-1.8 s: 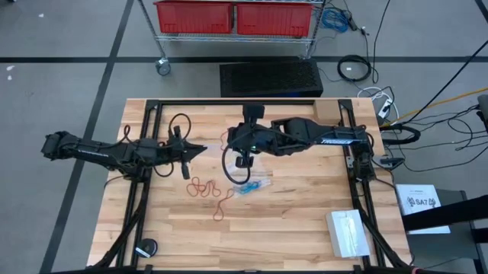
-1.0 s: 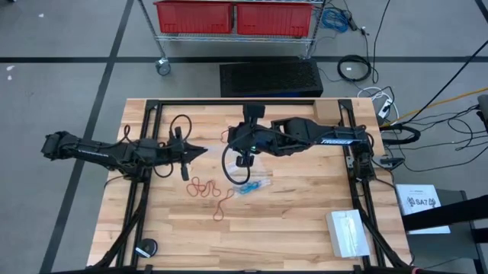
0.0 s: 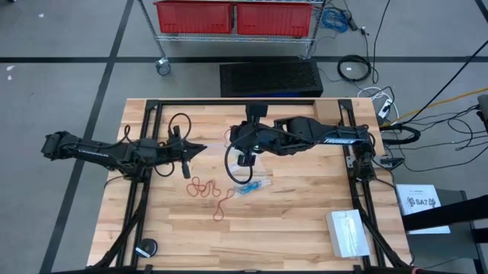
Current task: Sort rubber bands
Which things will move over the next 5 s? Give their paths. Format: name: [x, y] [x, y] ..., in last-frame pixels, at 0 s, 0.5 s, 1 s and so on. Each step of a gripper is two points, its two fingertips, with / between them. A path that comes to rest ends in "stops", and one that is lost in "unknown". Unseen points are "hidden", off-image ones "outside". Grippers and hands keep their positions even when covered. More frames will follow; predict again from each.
red rubber band: [229, 138] [228, 137] [227, 137] hidden hidden hidden hidden hidden hidden hidden [223, 152]
robot's right gripper: [234, 128]/[234, 128] [234, 128]/[234, 128] [234, 129]/[234, 129] [233, 133]/[233, 133] [227, 145]/[227, 145] [224, 145]/[224, 145] [222, 144]/[222, 144] [219, 154]/[219, 152] [217, 156]/[217, 148] [227, 149]/[227, 139] [248, 150]/[249, 141]

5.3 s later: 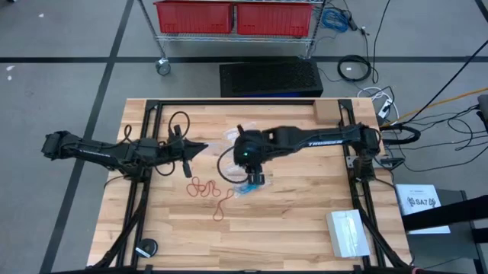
clear plastic zip bag: [220, 151] [221, 151] [221, 151] [223, 151] [226, 152] [228, 153] [226, 151] [221, 145] [216, 139] stops
red rubber band: [223, 151] [223, 151] [223, 151] [225, 152] [228, 153] [230, 154] [227, 153] [222, 147] [216, 142] stops
robot's left gripper: [208, 144]/[208, 144] [208, 144]/[208, 144] [208, 144]/[208, 144] [209, 145]/[209, 145] [211, 144]/[211, 144] [215, 147]/[215, 147] [213, 146]/[213, 146] [207, 140]/[207, 140] [200, 134]/[200, 134] stops
robot's right gripper: [243, 167]/[243, 158] [252, 172]/[252, 165] [257, 163]/[258, 157] [247, 152]/[249, 146] [245, 154]/[245, 153] [240, 150]/[240, 150] [242, 152]/[243, 149] [244, 183]/[243, 174] [228, 200]/[226, 193] [224, 204]/[222, 198] [224, 197]/[224, 197]

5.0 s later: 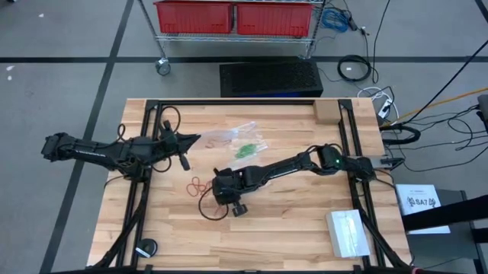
red rubber band: [222, 204] [219, 178] [218, 154] [220, 138] [224, 133] [224, 134] [222, 138] [220, 142] hidden [224, 147] [224, 144]
robot's left gripper: [200, 135]/[200, 135] [202, 136]/[202, 136] [203, 138]/[203, 138] [203, 138]/[203, 138] [203, 139]/[203, 139] [203, 139]/[203, 139] [203, 139]/[203, 139] [204, 140]/[204, 140] [207, 142]/[207, 142] [208, 142]/[208, 142] [204, 134]/[204, 134]
robot's right gripper: [224, 197]/[224, 197] [218, 175]/[218, 175] [222, 142]/[222, 142] [226, 128]/[226, 128] [228, 124]/[228, 124] [227, 125]/[227, 125] [223, 133]/[223, 133] [222, 138]/[222, 138] [219, 142]/[219, 142] [219, 145]/[219, 138] [240, 143]/[240, 134]

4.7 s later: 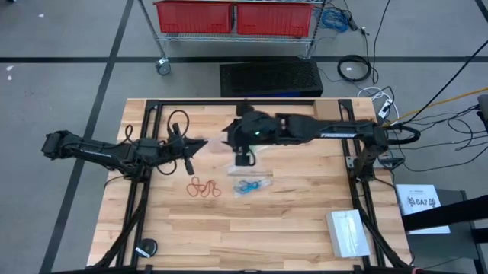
red rubber band: [211, 189] [211, 189] [211, 189] [211, 189] [211, 187] [211, 182] [217, 156] [224, 132] [224, 128] [222, 132] hidden
robot's right gripper: [222, 140]/[223, 131] [243, 160]/[243, 153] [221, 187]/[222, 179] [211, 186]/[213, 177] [212, 183]/[213, 180] [212, 179]/[212, 179] [215, 155]/[215, 155] [226, 124]/[226, 124] [226, 120]/[226, 120] [223, 128]/[223, 128] [220, 133]/[220, 133]

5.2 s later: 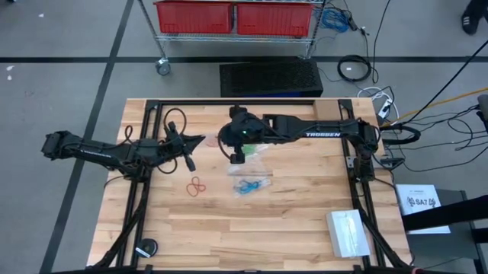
clear plastic zip bag: [220, 140] [220, 143] [220, 147] [221, 145] [222, 143] [222, 143] [226, 141] [223, 141] [220, 140] [217, 140] [210, 136]
red rubber band: [217, 144] [217, 148] [216, 155] [220, 149] [220, 147] [220, 146] [230, 146] [225, 145] [221, 145] [216, 144] [208, 139]
red rubber band: hidden hidden [220, 151] [225, 147] [226, 145] [226, 145] [234, 142] [230, 142] [226, 142] [223, 142] [214, 137]
red rubber band: hidden hidden [219, 151] [223, 146] [223, 144] [223, 144] [232, 144] [226, 143] [221, 143] [215, 142] [206, 138]
robot's left gripper: [205, 136]/[205, 136] [206, 138]/[206, 138] [206, 138]/[206, 138] [206, 138]/[206, 138] [206, 138]/[206, 138] [206, 138]/[206, 138] [208, 139]/[208, 139] [210, 137]/[210, 137] [209, 137]/[209, 137] [203, 133]/[203, 133] [194, 130]/[194, 130]
robot's right gripper: [220, 136]/[220, 136] [216, 138]/[216, 138] [213, 137]/[214, 129] [246, 145]/[247, 134] [242, 147]/[244, 138] [238, 145]/[238, 144] [238, 132]/[238, 132] [242, 140]/[242, 140] [249, 142]/[250, 138] [230, 180]/[231, 171] [201, 186]/[204, 175]

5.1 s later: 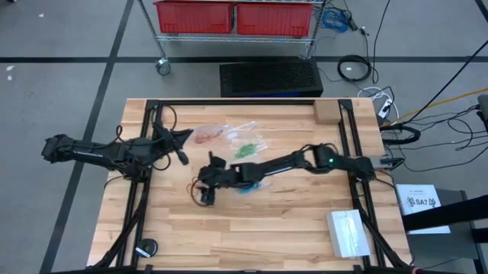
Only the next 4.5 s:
clear plastic zip bag: [209, 135] [209, 135] [209, 135] [209, 135] [209, 135] [211, 139] [212, 142] stops
red rubber band: [196, 186] [196, 186] [195, 186] [197, 183] [201, 174] [208, 146] [210, 133] [210, 133] hidden hidden
robot's right gripper: [197, 187]/[201, 175] [195, 190]/[199, 179] [196, 189]/[199, 179] [201, 185]/[201, 185] [205, 175]/[205, 175] [215, 135]/[215, 135] [217, 127]/[217, 127] [215, 135]/[215, 135] [213, 135]/[213, 135] [211, 148]/[211, 142]

